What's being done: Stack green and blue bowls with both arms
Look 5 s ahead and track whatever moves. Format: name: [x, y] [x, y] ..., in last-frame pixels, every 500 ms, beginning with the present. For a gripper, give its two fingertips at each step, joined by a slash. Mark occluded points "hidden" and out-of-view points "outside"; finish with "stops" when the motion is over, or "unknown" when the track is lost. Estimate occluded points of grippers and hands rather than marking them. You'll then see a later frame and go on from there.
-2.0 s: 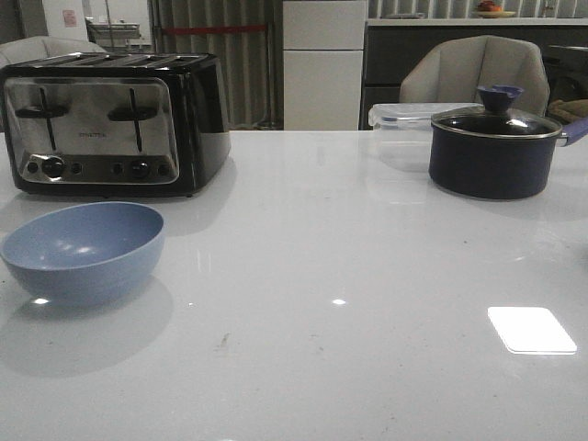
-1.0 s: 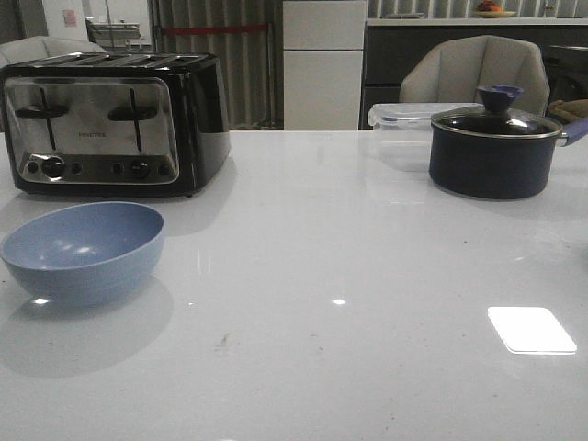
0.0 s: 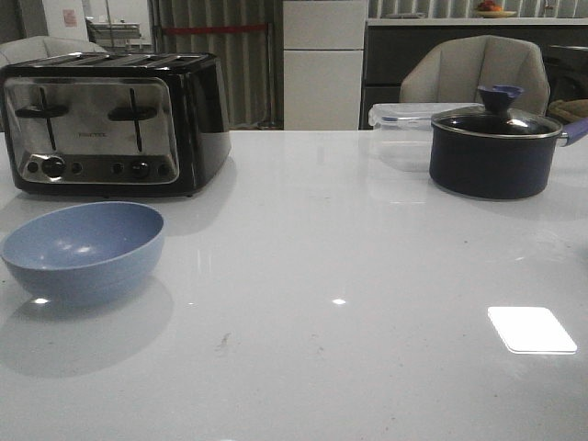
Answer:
green bowl: hidden hidden hidden hidden hidden hidden hidden hidden [457, 162] [356, 231] [313, 269]
robot's right gripper: outside outside outside outside outside outside outside outside [506, 161]/[525, 160] [369, 240]/[386, 237] [355, 266]/[372, 263]

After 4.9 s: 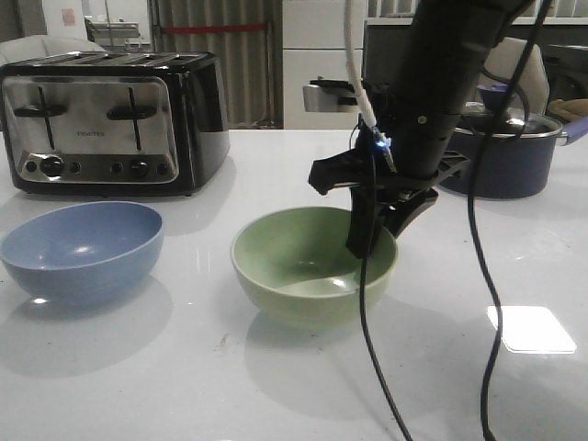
blue bowl: [82, 254] [82, 254] [82, 254] [82, 254] [82, 254] [82, 254] [82, 254] [82, 254] [79, 223] [179, 121] [289, 163]
robot's left gripper: outside outside outside outside outside outside outside/[37, 236] [11, 255]/[34, 258] [7, 226]/[22, 228] [104, 100]/[116, 100] [235, 131]/[247, 132]
robot's right gripper: [355, 259]/[370, 255] [347, 250]/[379, 243] [395, 108]/[432, 102] outside outside stops

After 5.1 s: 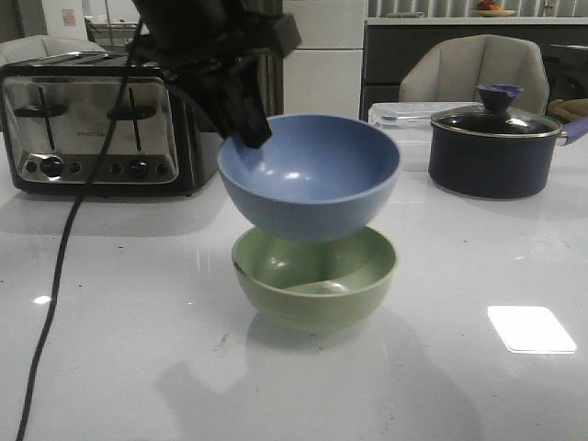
blue bowl: [309, 177] [311, 248] stops
robot's left gripper: [247, 155]/[259, 156] [254, 222]/[267, 225] [246, 167]/[287, 172] [110, 26]/[156, 26] outside outside outside outside outside outside outside

